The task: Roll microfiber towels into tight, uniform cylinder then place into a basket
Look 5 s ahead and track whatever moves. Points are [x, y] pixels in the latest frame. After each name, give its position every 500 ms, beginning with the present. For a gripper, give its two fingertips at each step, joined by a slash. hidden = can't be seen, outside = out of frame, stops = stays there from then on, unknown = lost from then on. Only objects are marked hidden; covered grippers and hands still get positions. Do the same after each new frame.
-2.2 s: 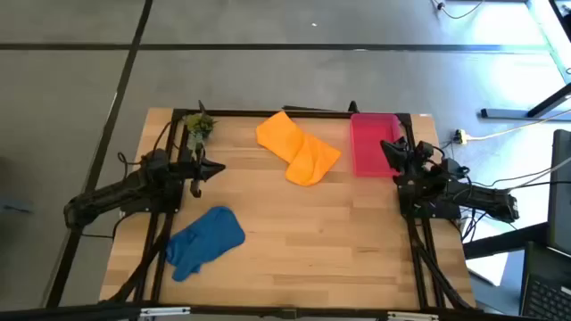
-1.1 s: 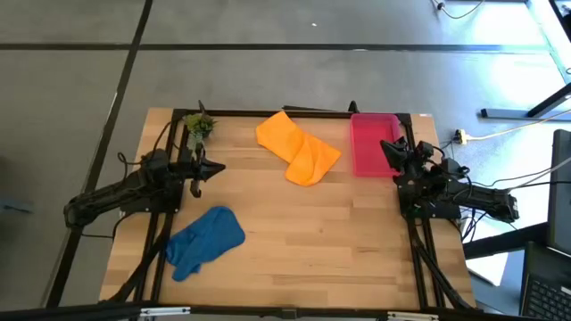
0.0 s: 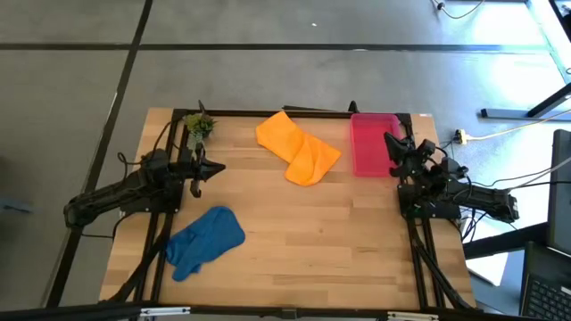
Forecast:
robot's left gripper: [226, 167]/[226, 167] [226, 167]/[226, 167] [217, 148]/[217, 149] [234, 147]/[234, 147] [243, 148]/[243, 148] stops
robot's right gripper: [384, 134]/[385, 133] [379, 137]/[379, 137] [365, 140]/[365, 140] [351, 149]/[351, 149] [333, 142]/[336, 140] [326, 147]/[334, 143] [330, 151]/[338, 148] [331, 151]/[339, 148] [334, 150]/[336, 149] [333, 150]/[338, 148] [333, 157]/[339, 155]

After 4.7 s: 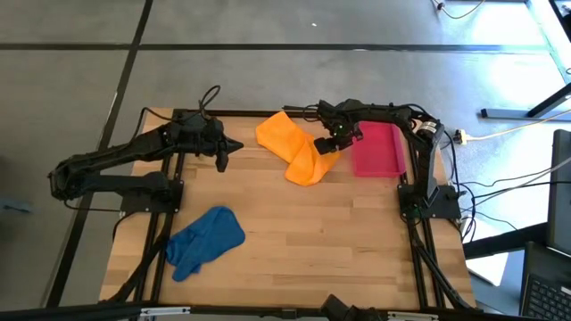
orange microfiber towel: [298, 149] [301, 150] [294, 149] [291, 149] [291, 149] [291, 149] [291, 149] [291, 149] [288, 146] [284, 134] [278, 120]
robot's left gripper: [244, 145]/[244, 145] [244, 145]/[244, 145] [250, 160]/[250, 160] [259, 173]/[259, 174] [273, 175]/[274, 179] [286, 177]/[286, 182] [285, 173]/[285, 178] [284, 176]/[284, 180] [280, 170]/[280, 170] [254, 140]/[254, 140] [243, 100]/[243, 100]
robot's right gripper: [331, 154]/[339, 151] [336, 156]/[337, 155] [321, 154]/[321, 154] [309, 152]/[309, 152] [308, 151]/[308, 151] [309, 152]/[310, 151] [310, 152]/[310, 152] [310, 152]/[310, 152] [316, 143]/[317, 143] [316, 115]/[316, 114] [320, 95]/[320, 95]

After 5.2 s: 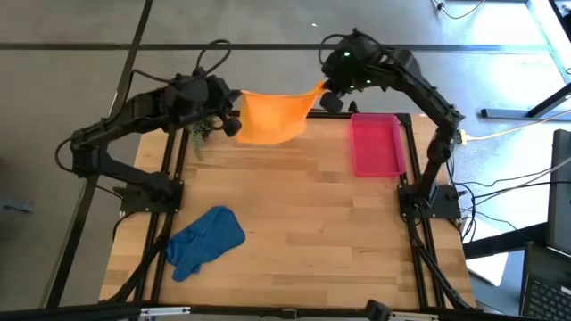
orange microfiber towel: [276, 115] [277, 114] [278, 114] [283, 121] [293, 140] [299, 161] [294, 172] [291, 160] [290, 136] [289, 108] [290, 120]
robot's left gripper: [240, 92]/[240, 92] [241, 95]/[241, 95] [239, 83]/[239, 83] [241, 72]/[241, 72] [248, 126]/[248, 126] [251, 154]/[251, 154] [248, 170]/[248, 170] [252, 171]/[252, 171] [246, 107]/[246, 107] [242, 77]/[242, 77] [249, 125]/[249, 125]
robot's right gripper: [324, 86]/[324, 86] [325, 107]/[325, 107] [331, 104]/[332, 103] [328, 82]/[328, 82] [330, 116]/[330, 116] [319, 131]/[319, 131] [332, 165]/[332, 165] [326, 165]/[326, 165] [323, 111]/[323, 111] [332, 79]/[332, 79] [333, 128]/[333, 128]

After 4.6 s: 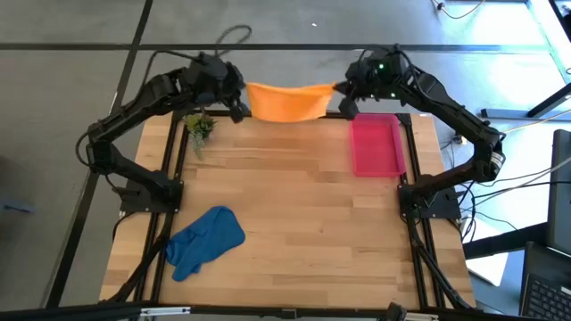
orange microfiber towel: [289, 102] [290, 124] [291, 147] [292, 165] [292, 163] [292, 162] [292, 160] stops
robot's left gripper: [245, 86]/[245, 86] [251, 133]/[251, 133] [249, 172]/[249, 172] [252, 183]/[252, 183] [255, 173]/[255, 173] [254, 165]/[254, 165] [255, 158]/[255, 158] [253, 149]/[253, 149] [252, 146]/[252, 146] [253, 143]/[253, 143] [257, 138]/[257, 138]
robot's right gripper: [334, 89]/[334, 88] [332, 134]/[332, 134] [333, 164]/[333, 164] [326, 174]/[326, 174] [326, 164]/[326, 164] [327, 157]/[327, 157] [323, 152]/[323, 152] [325, 142]/[325, 142] stops

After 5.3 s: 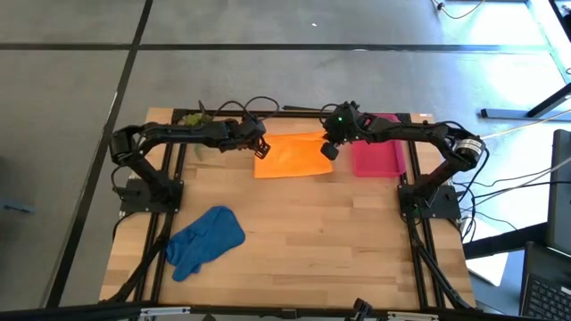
orange microfiber towel: [292, 155] [292, 155] [292, 155] [292, 155] [291, 157] [289, 160] [288, 161] [288, 161] [287, 164] [290, 171] [294, 175]
robot's left gripper: [255, 136]/[255, 136] [255, 135]/[255, 135] [254, 133]/[258, 136] [264, 146]/[267, 150] [264, 160]/[267, 164] [265, 175]/[268, 179] [275, 177]/[277, 181] [264, 153]/[267, 157] [259, 165]/[262, 169] [265, 185]/[267, 189] [276, 170]/[278, 174]
robot's right gripper: [324, 137]/[324, 137] [323, 138]/[324, 136] [321, 139]/[325, 132] [312, 157]/[314, 148] [310, 171]/[312, 162] [311, 170]/[314, 161] [307, 163]/[312, 154] [307, 168]/[311, 159] [316, 165]/[321, 156] [312, 157]/[316, 149] [313, 157]/[317, 148]

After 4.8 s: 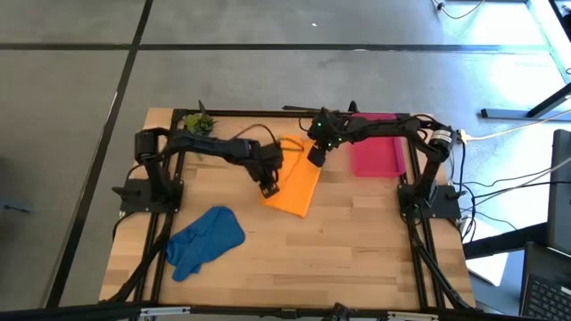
robot's left gripper: [271, 183]/[273, 187] [293, 169]/[294, 174] [296, 170]/[297, 175] [294, 161]/[295, 166] [300, 165]/[301, 170] [289, 152]/[291, 157] [282, 143]/[285, 148] [274, 134]/[276, 139] [259, 146]/[262, 151] [263, 161]/[266, 166] [264, 164]/[266, 169]
robot's right gripper: [309, 154]/[314, 145] [315, 160]/[319, 152] [316, 163]/[321, 155] [316, 163]/[320, 154] [315, 162]/[319, 154] [315, 162]/[319, 154] [315, 162]/[319, 154] [315, 160]/[319, 151] [307, 171]/[309, 160] [303, 190]/[303, 180] [308, 190]/[306, 179]

